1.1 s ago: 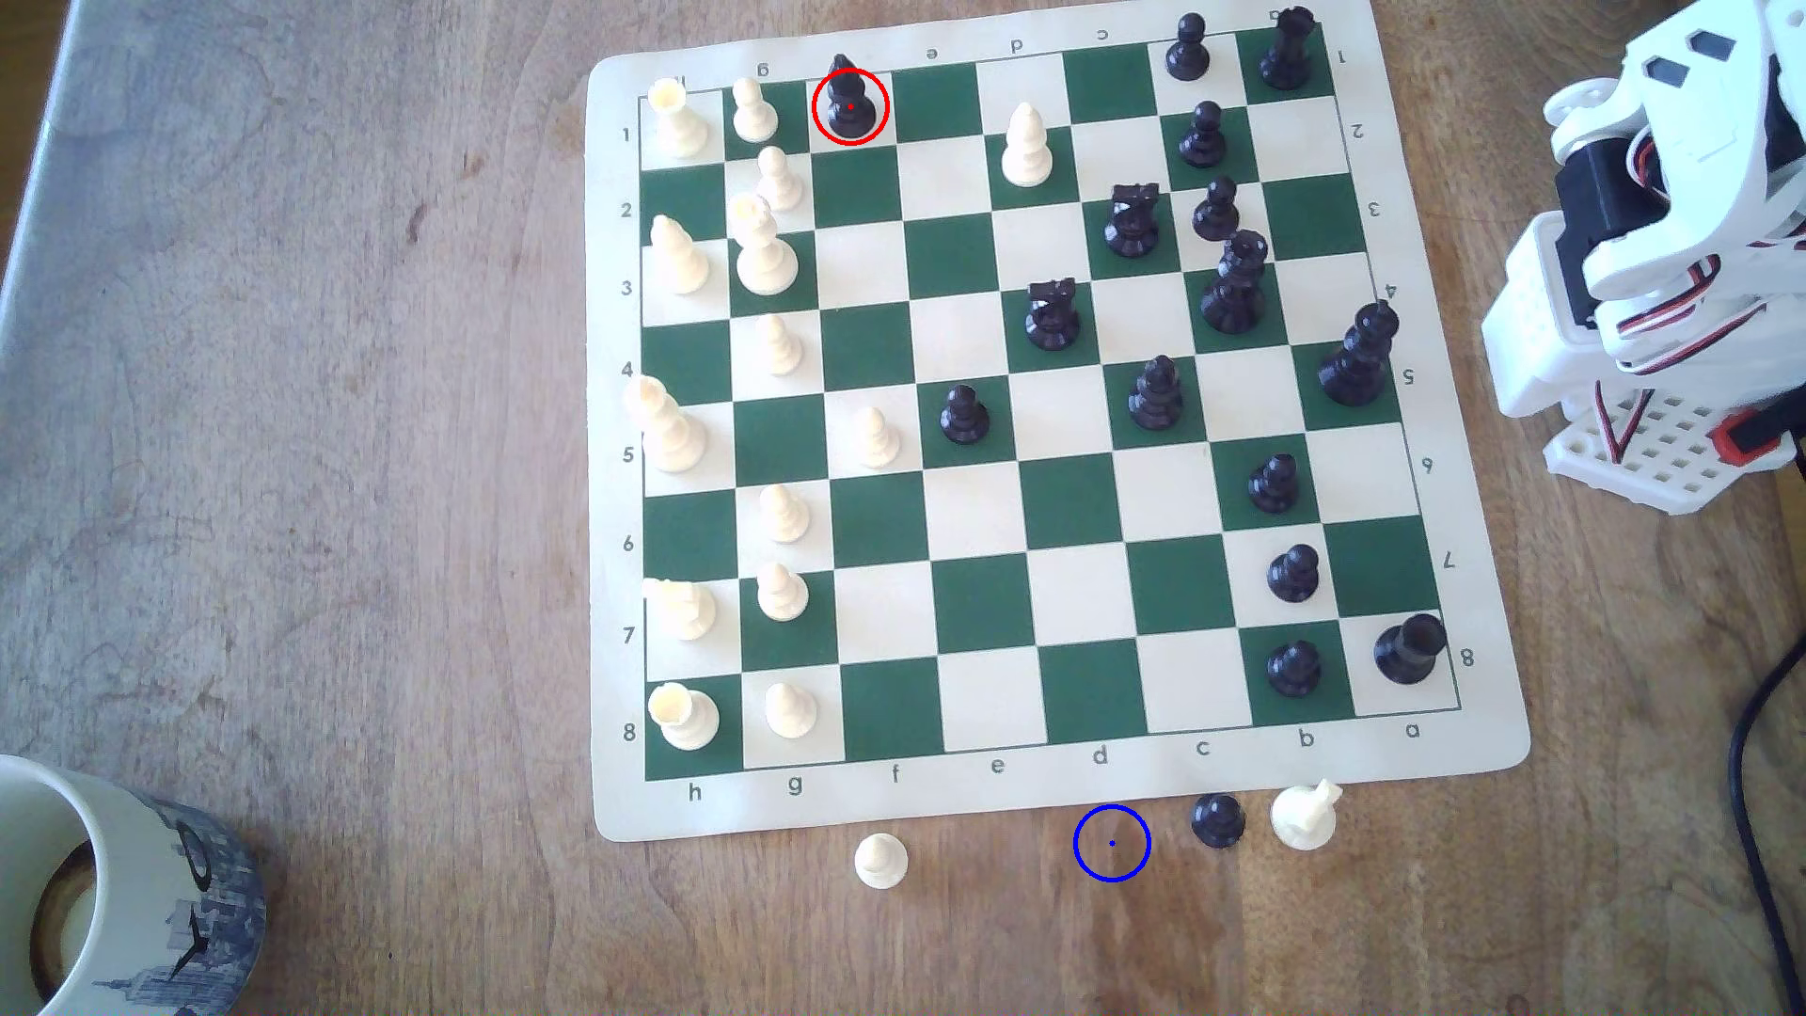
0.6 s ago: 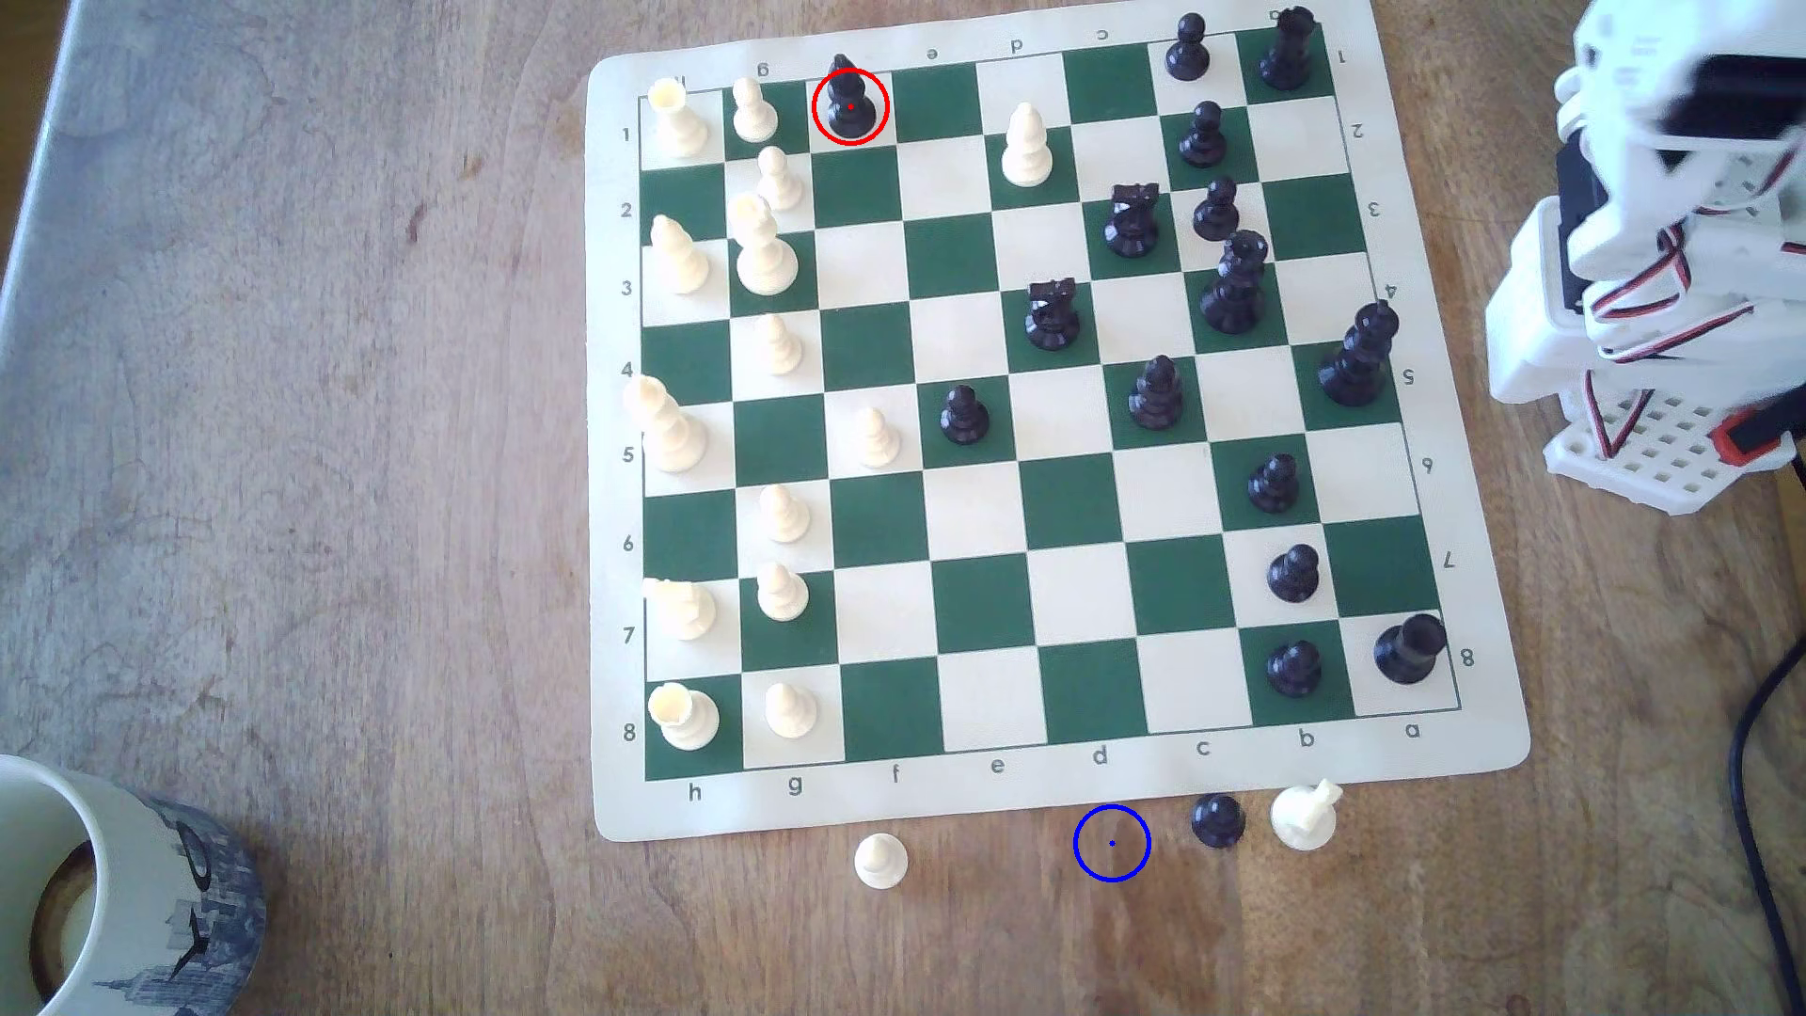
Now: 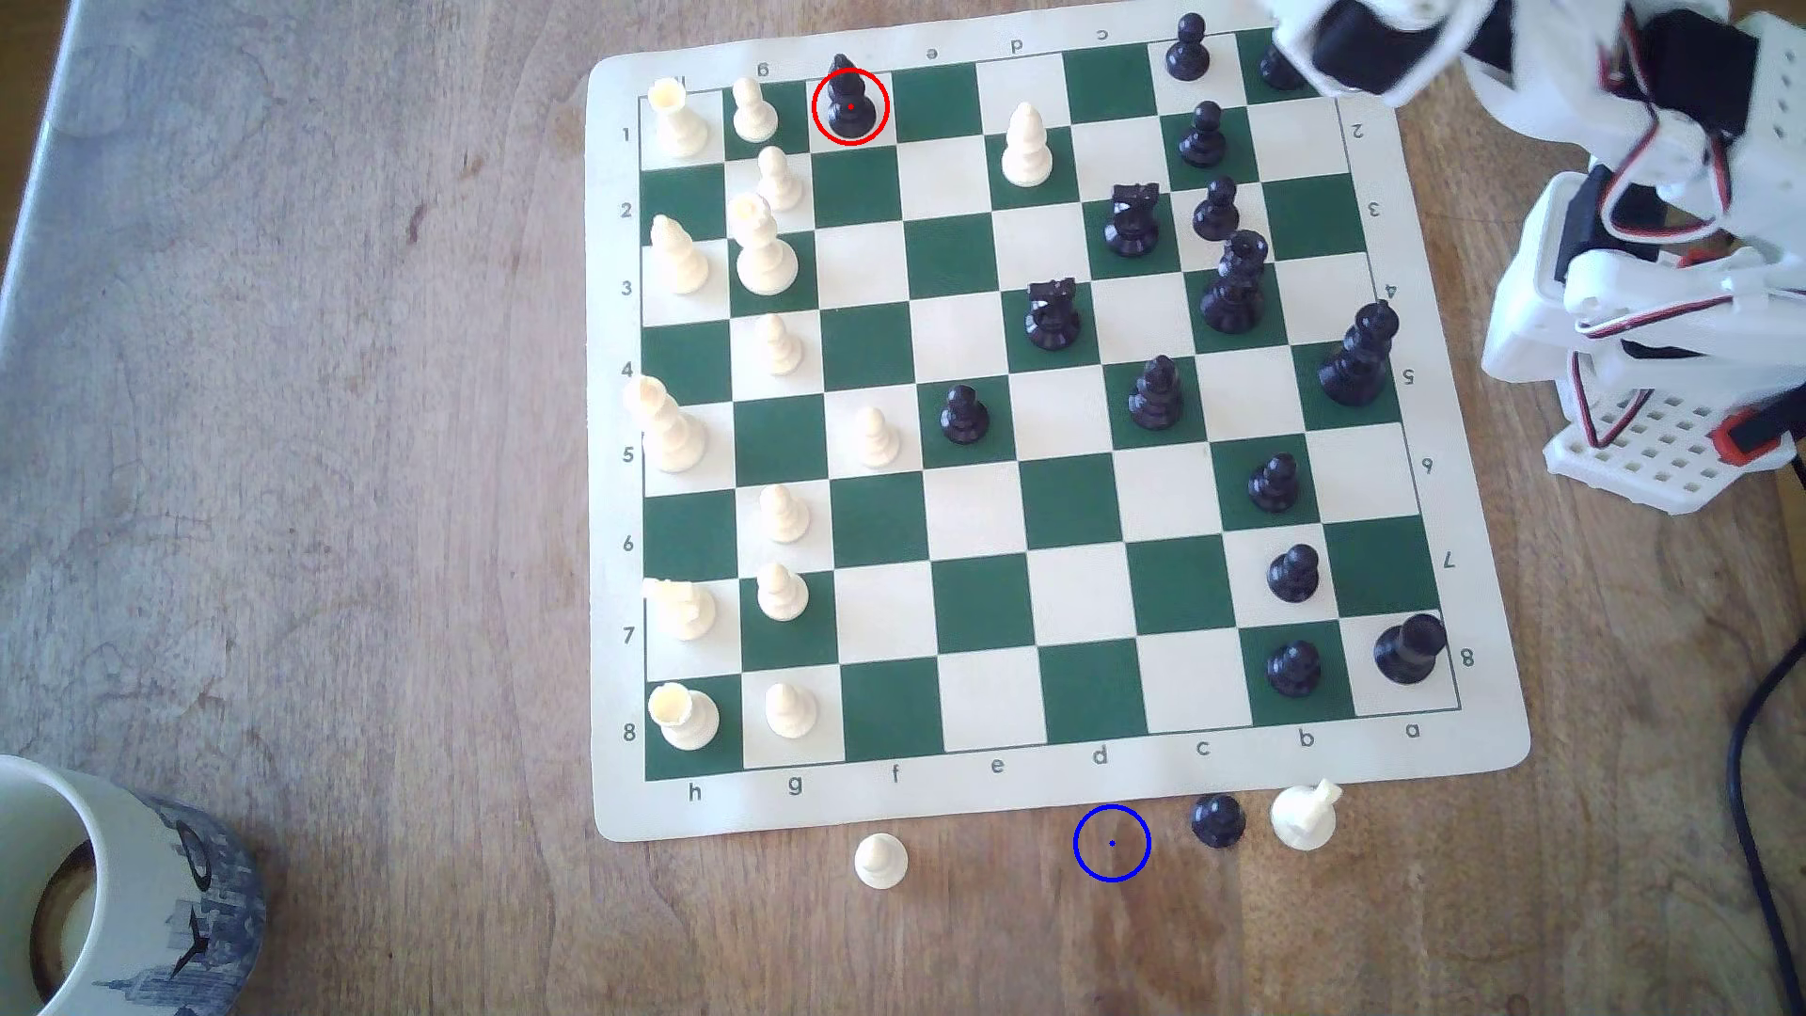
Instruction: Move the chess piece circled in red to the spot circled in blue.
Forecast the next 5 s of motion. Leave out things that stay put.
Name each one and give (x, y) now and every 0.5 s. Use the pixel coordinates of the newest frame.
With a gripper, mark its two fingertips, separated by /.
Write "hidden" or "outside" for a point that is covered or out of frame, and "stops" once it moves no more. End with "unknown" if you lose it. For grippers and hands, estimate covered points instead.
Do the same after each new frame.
black chess bishop: (849, 102) (849, 102) (849, 102) (849, 102) (849, 102) (849, 102) (849, 102) (851, 104) (869, 149) (893, 211) (1075, 638)
gripper: outside outside outside (826, 53)/(849, 15) (837, 79)/(859, 44) (836, 80)/(858, 46) (824, 88)/(844, 54) (824, 94)/(840, 67) (833, 94)/(842, 79) (873, 155)/(877, 134) (1082, 650)/(1067, 628)

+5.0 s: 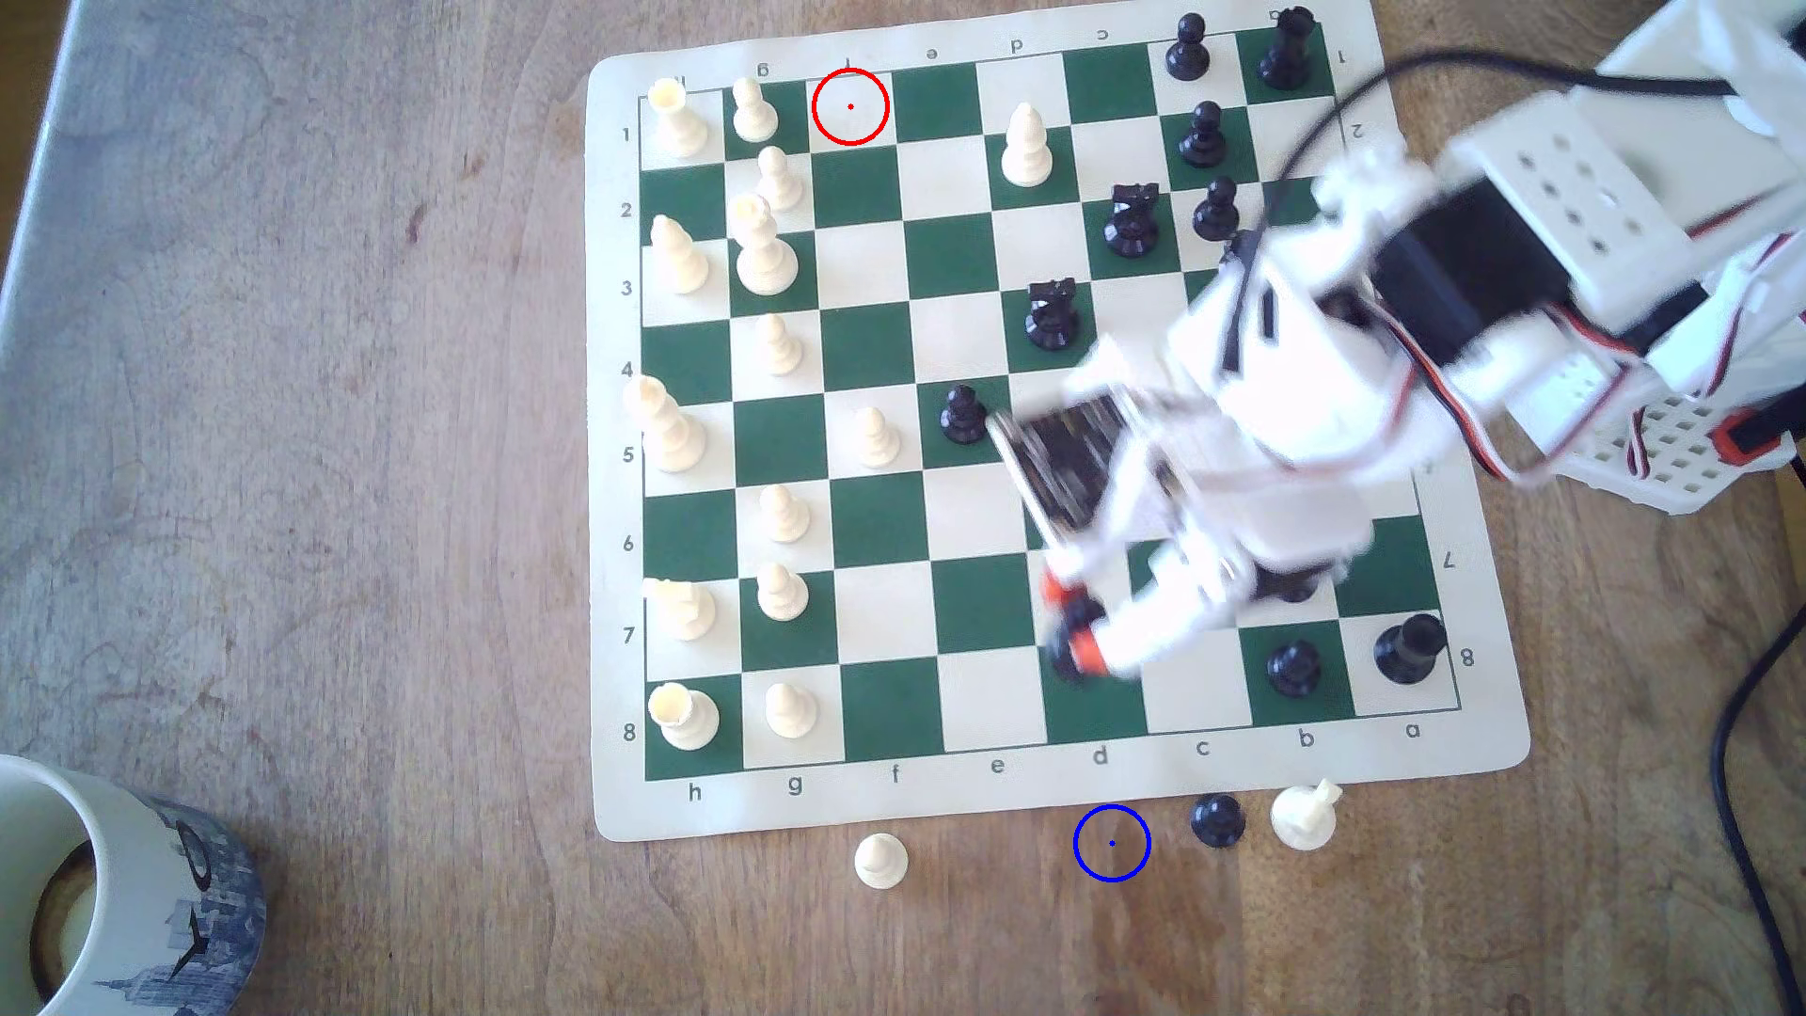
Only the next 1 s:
black chess bishop: (1075, 638) (1092, 796) hidden
gripper: (1082, 650)/(1067, 628) (1122, 845)/(1104, 826) (1132, 889)/(1114, 872)

